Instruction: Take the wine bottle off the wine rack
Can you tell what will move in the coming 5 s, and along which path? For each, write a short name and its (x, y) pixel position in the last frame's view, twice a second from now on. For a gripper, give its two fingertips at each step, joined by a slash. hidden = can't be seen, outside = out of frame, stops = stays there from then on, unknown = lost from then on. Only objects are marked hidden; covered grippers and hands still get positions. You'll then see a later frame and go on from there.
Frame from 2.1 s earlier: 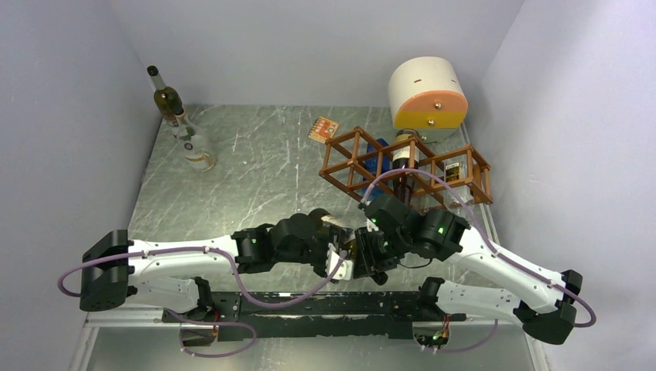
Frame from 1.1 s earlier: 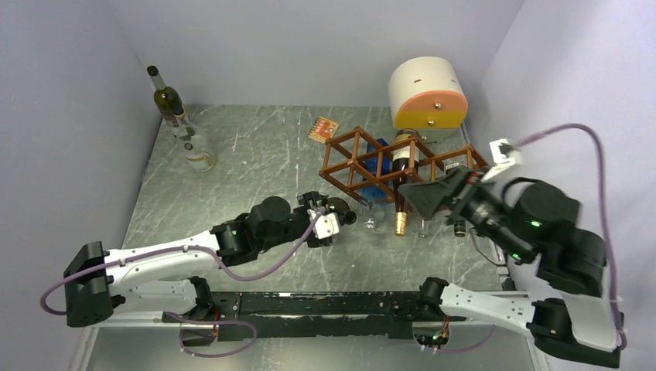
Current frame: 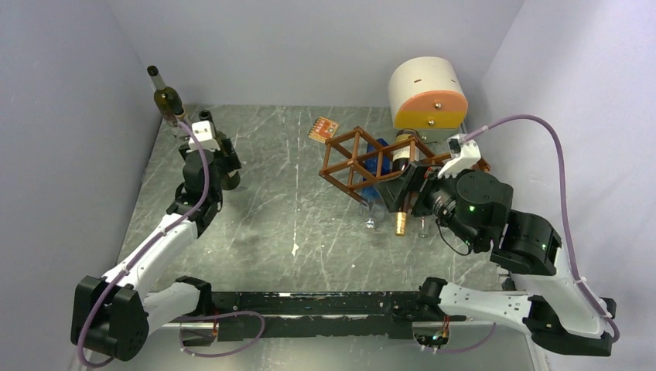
dark green wine bottle: (221, 157) (215, 158) (216, 162) (216, 163) (215, 165) stops
robot's left gripper: (204, 150)/(229, 145) (198, 153)/(222, 146) (200, 156)/(224, 150) (201, 158)/(225, 152) (199, 159)/(222, 152) (199, 160)/(222, 153) (189, 147)/(216, 137) (186, 146)/(218, 135) (175, 116)/(212, 112) (231, 116)/(262, 130) (256, 124)/(282, 142)
robot's right gripper: (377, 182)/(408, 181) (381, 185)/(411, 184) (377, 186)/(408, 185) (378, 187)/(409, 186) (377, 187)/(408, 186) (375, 188)/(405, 186) (372, 193)/(403, 191) (371, 194)/(401, 192) (370, 203)/(404, 206) (384, 200)/(408, 208) (376, 182)/(402, 188)

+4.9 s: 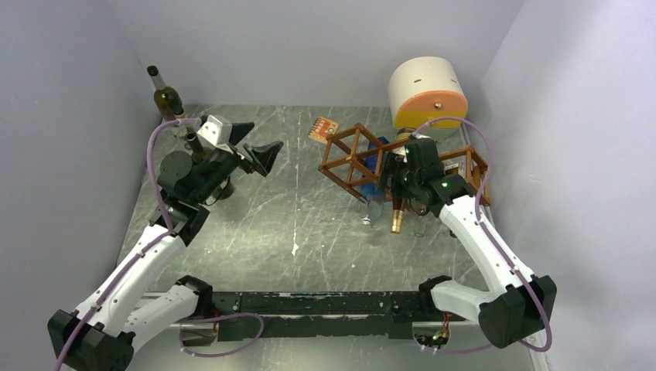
brown wine bottle with gold foil: (401, 172) (400, 161) (399, 159) (398, 163) (396, 169) (392, 187) (394, 203) (397, 225) (385, 238) (370, 245) (366, 245)
wooden lattice wine rack: (403, 168) (402, 157) stops
blue glass bottle: (374, 176) (373, 163) stops
plain clear glass bottle: (422, 189) (416, 178) stops
robot's left gripper: (255, 124)/(282, 142) (261, 127)/(287, 145) (267, 129)/(292, 148) (269, 131)/(294, 150) (270, 131)/(295, 150) (270, 132)/(295, 151) (273, 131)/(297, 151) (295, 142)/(314, 168) (351, 199)/(354, 238) (380, 231)/(376, 269) (386, 231)/(382, 266)
robot's right gripper: (377, 184)/(404, 190) (365, 171)/(388, 175) (376, 184)/(401, 193) (377, 187)/(390, 194) (376, 190)/(385, 195) (371, 210)/(379, 215) (377, 232)/(386, 236) (390, 259)/(400, 263) (387, 268)/(398, 271) (378, 274)/(389, 274) (374, 272)/(383, 272)

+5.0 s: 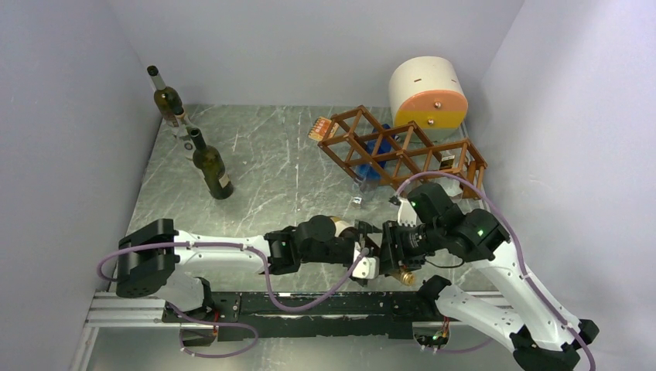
brown wine bottle with gold foil: (366, 245) (336, 242) (315, 228) (270, 205) (199, 202) (178, 198) (167, 193) (165, 191) stops
robot's left gripper: (386, 232)/(383, 265) (368, 234)/(369, 256) (328, 203)/(339, 219) (265, 175)/(283, 181) (179, 175)/(200, 171) (146, 179)/(164, 169) (141, 176)/(159, 168) (139, 174)/(157, 167) (140, 172)/(158, 165) (139, 171)/(158, 164) (117, 159)/(151, 143)
robot's right gripper: (373, 272)/(383, 272) (360, 245)/(381, 240) (377, 190)/(404, 187) (376, 191)/(406, 189) (370, 190)/(401, 188) (368, 198)/(398, 195) (368, 201)/(397, 197) stops

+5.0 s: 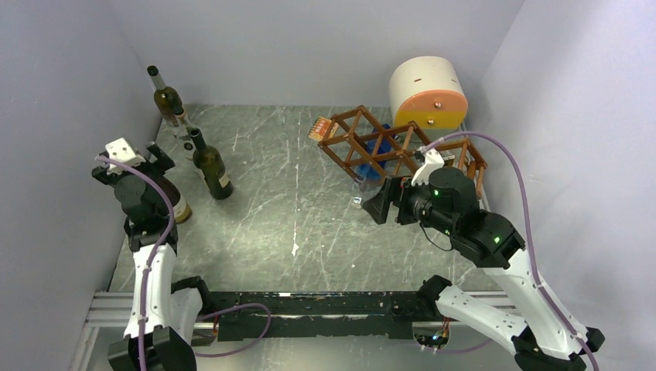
clear bottle with black and gold label: (447, 177) (447, 177) (447, 177) (447, 177) (447, 177) (447, 177) (446, 177) (446, 177) (443, 185) (438, 199) (440, 207)
robot's left gripper: (116, 159)/(151, 143) (106, 161)/(141, 141) (95, 117)/(145, 111) (225, 103)/(254, 122) (256, 135)/(281, 158) (242, 135)/(271, 158) stops
robot's right gripper: (365, 204)/(393, 200) (363, 203)/(392, 200) (372, 205)/(404, 204) (399, 188)/(429, 200) (436, 181)/(462, 202) (443, 190)/(456, 206) (436, 197)/(444, 206) (433, 202)/(440, 210) (431, 207)/(437, 213) (426, 225)/(432, 231) (430, 230)/(436, 237)

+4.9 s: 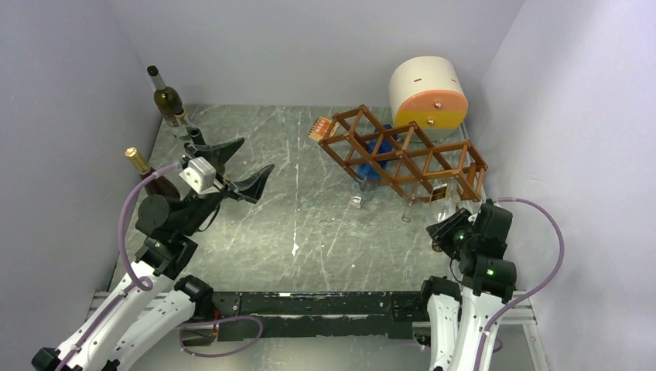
clear bottle with black and gold label: (440, 206) (441, 212) (439, 218) (436, 223) (421, 217) (389, 225) (382, 230) (379, 229) (351, 219) (296, 163) (274, 139)
robot's left gripper: (244, 138)/(272, 162) (246, 138)/(274, 162) (248, 139)/(275, 162) (258, 140)/(283, 164) (268, 144)/(291, 167) (333, 166)/(345, 201) (390, 209)/(390, 248) (393, 220)/(393, 246) (373, 212)/(377, 239) (294, 150)/(315, 164) (248, 127)/(271, 123)
robot's right gripper: (430, 229)/(436, 236) (431, 234)/(438, 241) (433, 243)/(440, 250) (436, 245)/(445, 252) (437, 237)/(446, 240) (406, 241)/(414, 240) (398, 246)/(406, 243) (398, 246)/(406, 242) (384, 229)/(412, 217) (434, 193)/(465, 191) (438, 192)/(470, 194)

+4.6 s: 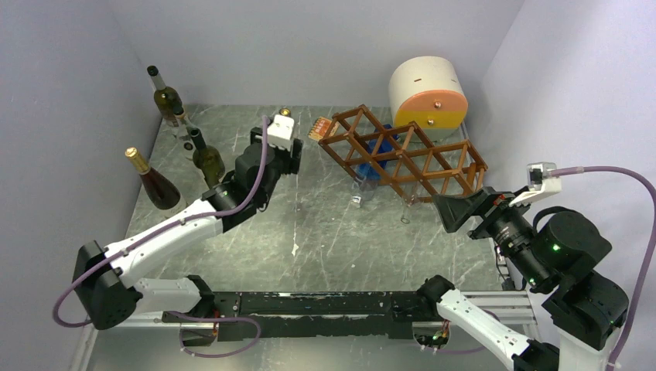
clear bottle with black and gold label: (279, 145) (272, 137) (266, 131) (267, 134) (267, 133) (261, 134) stops
robot's left gripper: (272, 137)/(296, 144) (246, 125)/(268, 119) (252, 130)/(271, 120) (251, 132)/(270, 124) (251, 130)/(270, 124) (246, 133)/(266, 122) (243, 130)/(269, 117) (241, 126)/(269, 112) (245, 128)/(274, 129) (242, 131)/(273, 145) (248, 132)/(277, 148)
robot's right gripper: (435, 193)/(467, 193) (439, 193)/(471, 195) (436, 193)/(470, 195) (435, 195)/(469, 197) (435, 196)/(468, 199) (434, 196)/(468, 199) (431, 197)/(464, 200) (422, 197)/(455, 199) (373, 192)/(404, 195) (360, 194)/(385, 206) (352, 179)/(374, 193)

